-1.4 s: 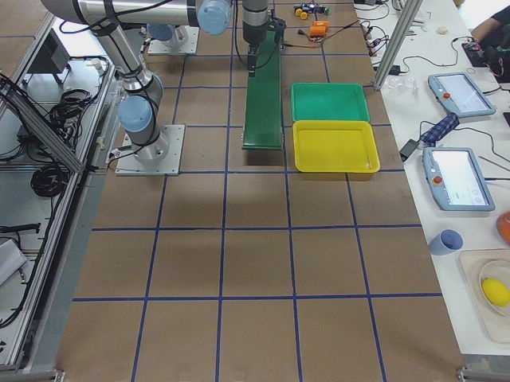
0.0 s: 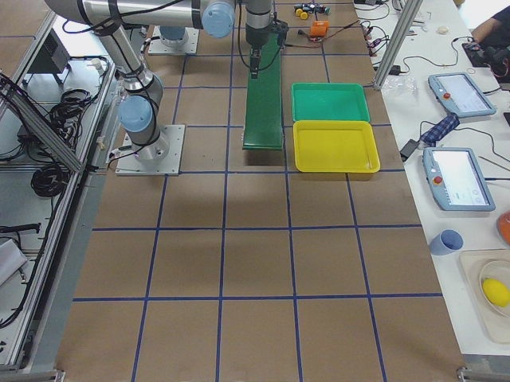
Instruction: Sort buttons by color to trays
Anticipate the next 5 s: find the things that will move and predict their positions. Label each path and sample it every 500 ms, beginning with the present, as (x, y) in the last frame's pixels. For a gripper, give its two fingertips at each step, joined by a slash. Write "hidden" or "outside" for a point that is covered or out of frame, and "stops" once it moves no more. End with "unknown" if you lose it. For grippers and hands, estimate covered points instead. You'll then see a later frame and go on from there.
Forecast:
orange cylinder with white print: (320, 25) (320, 25) (320, 25) (320, 25) (320, 25) (320, 25) (320, 22) (310, 19) (296, 16) (285, 19) (279, 28)
robot's left gripper: outside/(311, 2) outside/(326, 8) (323, 11)/(324, 19) (320, 18)/(321, 25) (320, 21)/(320, 28) (320, 21)/(319, 28) (319, 24)/(319, 29) (316, 13)/(314, 16) (295, 11)/(290, 12) (282, 24)/(274, 25) (274, 33)/(265, 34)

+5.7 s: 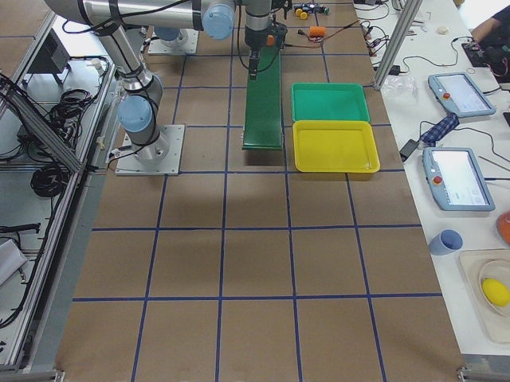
orange cylinder with white print: (269, 40) (267, 42) (264, 45) (263, 47) (263, 49) (263, 50) (263, 52) (262, 54) (262, 56) (262, 58) (262, 61)
plain orange cylinder: (317, 32) (317, 32) (317, 32) (317, 32) (317, 32) (316, 31) (302, 27) (288, 23) (274, 19) (271, 28) (268, 36)
robot's left gripper: (284, 22)/(267, 25) (303, 0)/(290, 5) (316, 10)/(309, 15) (316, 19)/(314, 27) (315, 27)/(314, 34) (315, 31)/(314, 36) (309, 16)/(306, 19) (289, 6)/(283, 6) (274, 23)/(266, 24) (271, 30)/(262, 31) (273, 31)/(262, 33)

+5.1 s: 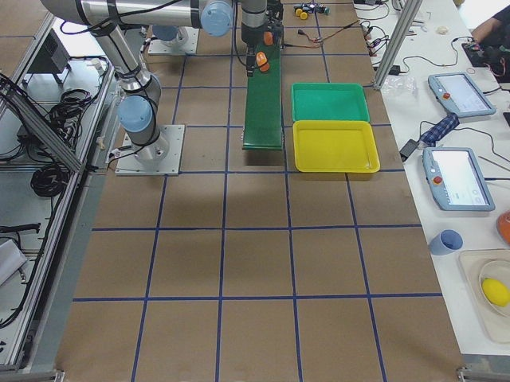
orange cylinder with white print: (262, 61) (262, 64) (262, 67) (262, 70) (262, 72) (262, 75) (262, 77) (261, 79) (261, 82) (261, 84) (262, 87)
plain orange cylinder: (268, 37) (265, 41) (263, 44) (263, 45) (264, 47) (264, 49) (264, 51) (263, 53) (263, 55) (263, 57) (263, 59)
green push button with black body: (323, 10) (323, 10) (323, 10) (323, 10) (323, 10) (322, 10) (319, 8) (313, 3) (297, 11) (280, 20) (270, 30)
robot's left gripper: (275, 30)/(261, 33) (286, 12)/(269, 15) outside outside (319, 3)/(315, 10) (319, 11)/(317, 17) (320, 10)/(319, 12) (311, 5)/(310, 6) (288, 7)/(288, 9) (271, 23)/(271, 25) (267, 32)/(267, 36)

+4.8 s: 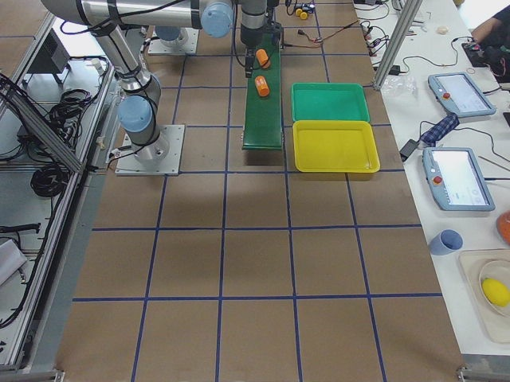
orange cylinder with white print: (261, 86) (262, 89) (263, 91) (264, 94) (264, 97) (263, 100) (263, 103) (263, 106) (263, 108) (263, 112) (263, 115)
plain orange cylinder: (263, 58) (263, 61) (263, 64) (263, 66) (263, 68) (263, 71) (263, 73) (263, 76) (262, 78) (262, 81) (262, 84)
green push button with black body: (270, 25) (270, 35) (269, 41) (267, 44) (267, 46) (267, 48) (267, 51) (267, 52) (267, 54) (267, 56) (267, 59)
robot's left gripper: (267, 31)/(267, 34) (272, 25)/(272, 30) outside/(293, 1) outside/(311, 1) outside/(317, 6) (316, 6)/(314, 12) (313, 10)/(311, 16) (311, 12)/(309, 15) (311, 5)/(310, 8) outside (289, 4)/(289, 7)
robot's right gripper: (250, 62)/(249, 77) (250, 62)/(248, 78) (250, 63)/(248, 78) (248, 64)/(246, 80) (248, 65)/(246, 80) (249, 64)/(247, 80) (250, 66)/(248, 81) (250, 66)/(247, 81) (250, 66)/(248, 81) (250, 68)/(248, 83) (256, 71)/(254, 86)

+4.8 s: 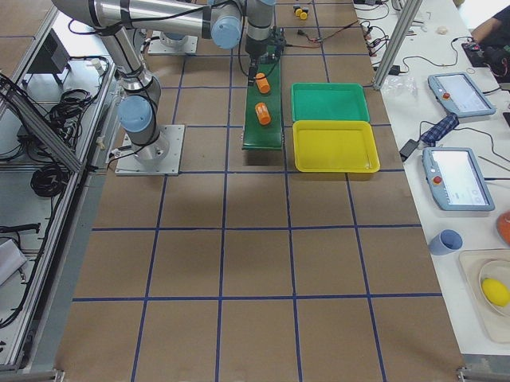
orange cylinder with white print: (263, 114) (263, 117) (263, 120) (263, 123) (263, 126) (263, 129) (263, 133) (263, 136) (262, 144) (261, 153) (270, 170)
plain orange cylinder: (262, 83) (262, 86) (262, 89) (262, 91) (262, 94) (262, 97) (262, 99) (262, 102) (262, 106) (262, 109) (262, 112)
green push button with black body: (267, 58) (267, 60) (268, 62) (268, 64) (268, 67) (269, 69) (269, 72) (269, 75) stops
robot's left gripper: outside/(296, 2) (283, 13)/(283, 17) (277, 32)/(277, 37) (271, 38)/(272, 43) (278, 22)/(280, 32) outside/(301, 7) outside/(302, 4) (310, 6)/(300, 10) (309, 11)/(297, 13) (310, 14)/(297, 16) (311, 17)/(299, 19)
robot's right gripper: (253, 70)/(250, 85) (257, 72)/(255, 87) (259, 70)/(257, 85) (262, 69)/(261, 83) (265, 67)/(264, 82) (268, 63)/(267, 78) (268, 61)/(266, 75) (267, 63)/(264, 76) (266, 68)/(263, 81) (265, 74)/(262, 86) (265, 77)/(263, 82)

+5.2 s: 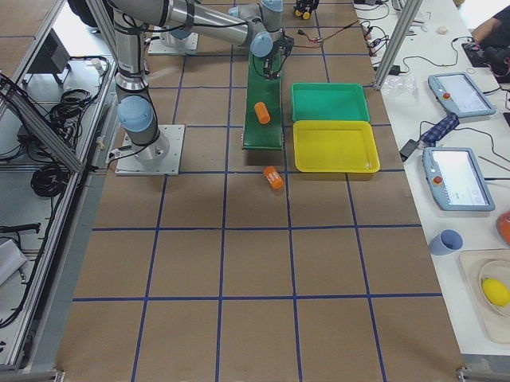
plain orange cylinder: (262, 113) (262, 116) (262, 118) (261, 121) (261, 124) (261, 127) (261, 130) (261, 133) (261, 136) (263, 145) (265, 156)
green push button with black body: (271, 76) (288, 83) (306, 90) (314, 97) (314, 103) (314, 108) (315, 113) stops
yellow push button: (305, 14) (299, 10) (293, 7) (283, 13) (272, 25) hidden hidden hidden hidden hidden hidden
robot's left gripper: (309, 18)/(301, 20) (308, 12)/(303, 13) (300, 7)/(297, 9) (281, 16)/(281, 18) (272, 30)/(273, 33) (270, 37)/(271, 39) (271, 34)/(272, 41) (285, 18)/(286, 25) outside/(299, 5) (309, 0)/(300, 6) (305, 8)/(294, 11)
robot's right gripper: (268, 75)/(267, 80) (290, 81)/(288, 86) (307, 91)/(306, 96) (311, 98)/(310, 102) (310, 104)/(310, 109) (310, 104)/(311, 113) (308, 94)/(308, 107) (291, 74)/(290, 87) (276, 66)/(273, 79) stops

